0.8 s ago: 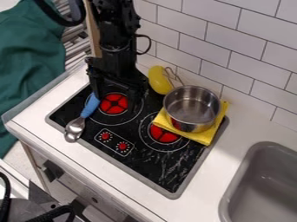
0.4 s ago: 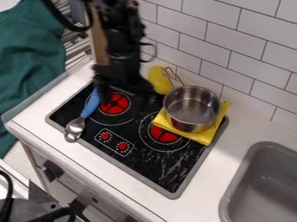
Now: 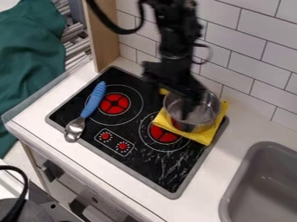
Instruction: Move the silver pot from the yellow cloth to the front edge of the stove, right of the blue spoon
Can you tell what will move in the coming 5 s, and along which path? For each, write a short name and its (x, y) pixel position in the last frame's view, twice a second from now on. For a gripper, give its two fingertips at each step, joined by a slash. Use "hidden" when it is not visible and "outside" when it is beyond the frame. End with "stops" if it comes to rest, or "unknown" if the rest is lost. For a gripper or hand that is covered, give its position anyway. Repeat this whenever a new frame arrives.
silver pot: (191, 108) (191, 108) (191, 108) (189, 108) (180, 112) (167, 112) (144, 120) (134, 143) (139, 164) (144, 165) (147, 165)
black robot gripper: (151, 102)/(185, 119) (175, 109)/(208, 126) (188, 116)/(220, 134) (187, 124)/(215, 141) (193, 128)/(206, 137) (188, 124)/(196, 130) (168, 128)/(176, 135) (158, 156)/(167, 165) (162, 178)/(172, 188) (166, 181)/(175, 191) (168, 182)/(177, 193)

